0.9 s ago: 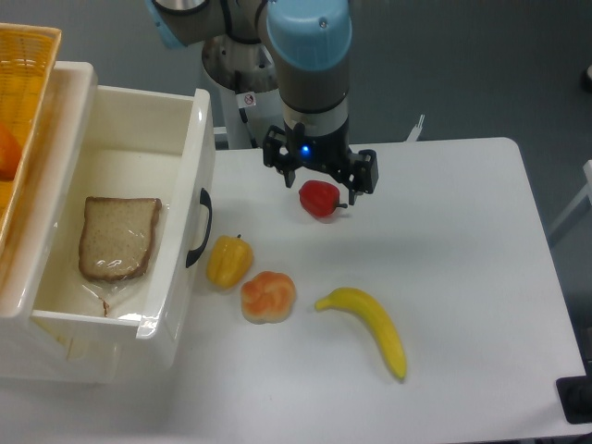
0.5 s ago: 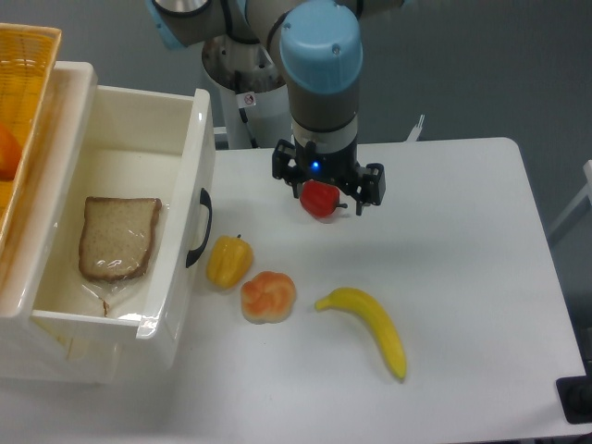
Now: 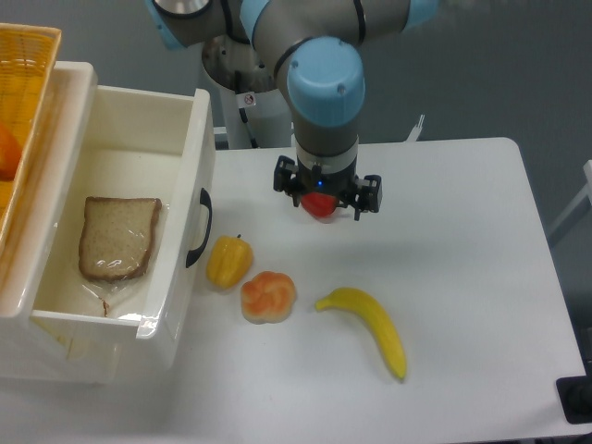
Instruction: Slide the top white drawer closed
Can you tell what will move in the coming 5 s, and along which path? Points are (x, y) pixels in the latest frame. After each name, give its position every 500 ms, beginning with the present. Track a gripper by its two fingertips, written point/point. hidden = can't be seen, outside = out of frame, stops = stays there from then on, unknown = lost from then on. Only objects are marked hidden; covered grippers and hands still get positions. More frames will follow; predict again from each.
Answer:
white drawer with black handle: (127, 215) (127, 215) (127, 215) (127, 215) (127, 215) (123, 214) (119, 213) (110, 212) (91, 209) (73, 206) (61, 205)
wrapped slice of bread: (118, 238) (118, 238) (118, 238) (118, 238) (118, 238) (114, 237) (110, 237) (102, 236) (82, 234) (64, 232) hidden
gripper: (354, 213)/(298, 201) (336, 224)/(283, 213) (307, 245)/(255, 236) (298, 248)/(246, 239) (291, 249)/(239, 239) (284, 250)/(233, 239) (276, 251)/(224, 238) (265, 251)/(213, 238) (247, 251)/(195, 236) (229, 251)/(177, 235) (211, 250)/(159, 233)

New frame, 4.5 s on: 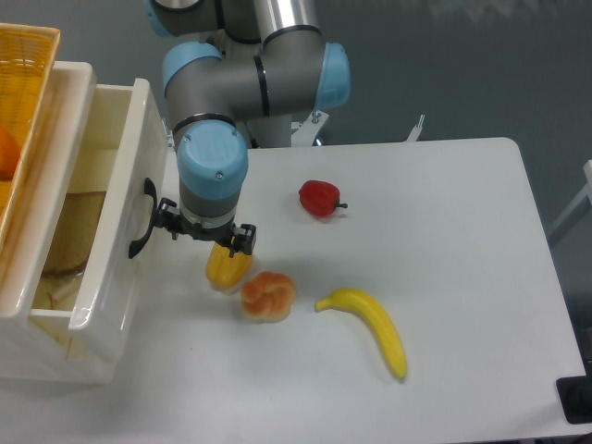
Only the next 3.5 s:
white drawer with black handle: (73, 206) (61, 205) (49, 203) (41, 202) stops
gripper: (229, 251)/(177, 235) (211, 250)/(159, 233) (203, 249)/(152, 232) (197, 248)/(145, 230) (194, 248)/(143, 230) (194, 248)/(142, 230) (226, 253)/(173, 238) (307, 255)/(254, 235)

